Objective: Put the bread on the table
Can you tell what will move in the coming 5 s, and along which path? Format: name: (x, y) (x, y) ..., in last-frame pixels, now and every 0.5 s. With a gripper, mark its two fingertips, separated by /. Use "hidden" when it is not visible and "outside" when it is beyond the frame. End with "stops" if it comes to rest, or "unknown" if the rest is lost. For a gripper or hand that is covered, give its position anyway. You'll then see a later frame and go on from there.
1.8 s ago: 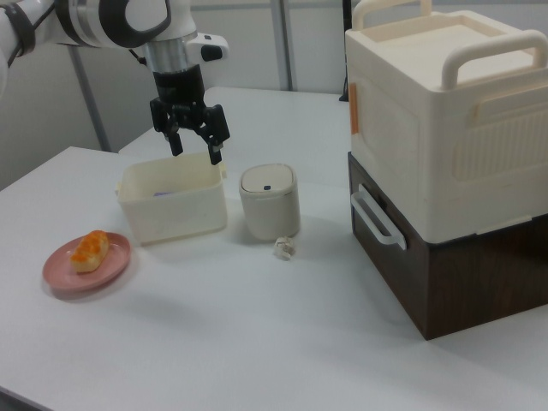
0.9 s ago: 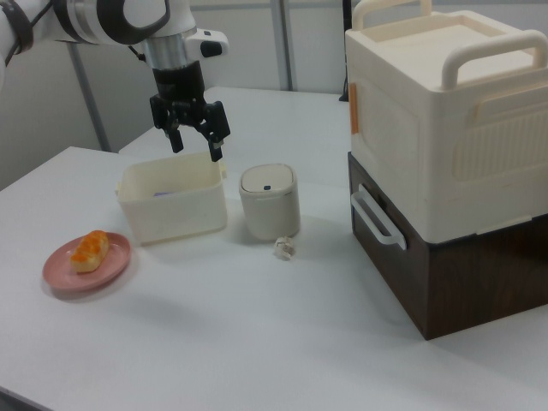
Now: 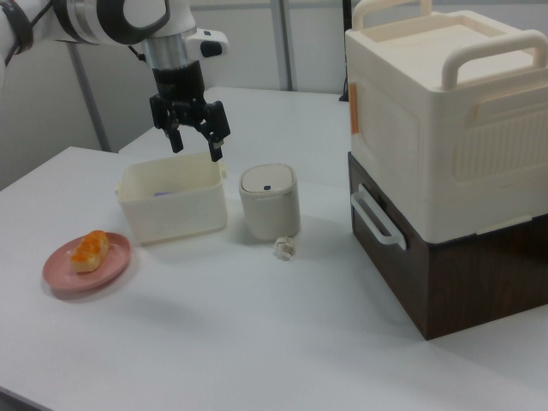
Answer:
gripper: (217, 159)/(182, 152) (218, 159)/(182, 152) (218, 159)/(181, 152) (217, 159)/(180, 153) (208, 166)/(170, 161) (189, 183)/(150, 185) (169, 210)/(131, 220) (152, 216)/(116, 226) (126, 219)/(98, 223) (106, 220)/(80, 221) (100, 235)/(76, 232)

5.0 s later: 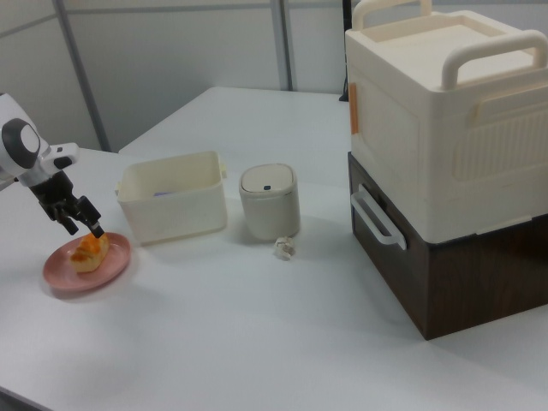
orange-topped bread: (90, 251) (90, 251) (95, 251) (99, 248) (102, 239) (148, 255) (182, 273) (181, 297) (180, 310) stops
gripper: (100, 236)/(77, 234) (94, 250)/(71, 250) (98, 257)/(85, 257) (104, 256)/(100, 257) (103, 242)/(100, 244) (170, 243)/(166, 244) (186, 273)/(182, 275) (194, 278)/(179, 285) (208, 244)/(169, 263) (225, 198)/(187, 206) (233, 178)/(194, 177)

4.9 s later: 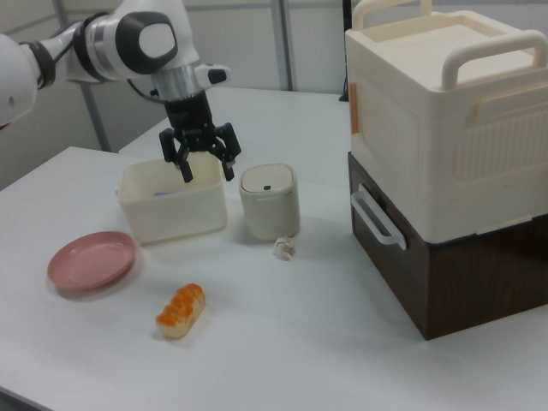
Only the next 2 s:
gripper: (231, 179)/(193, 181) (240, 168)/(202, 162) (245, 164)/(209, 154) (246, 164)/(211, 154) (230, 150)/(195, 141)

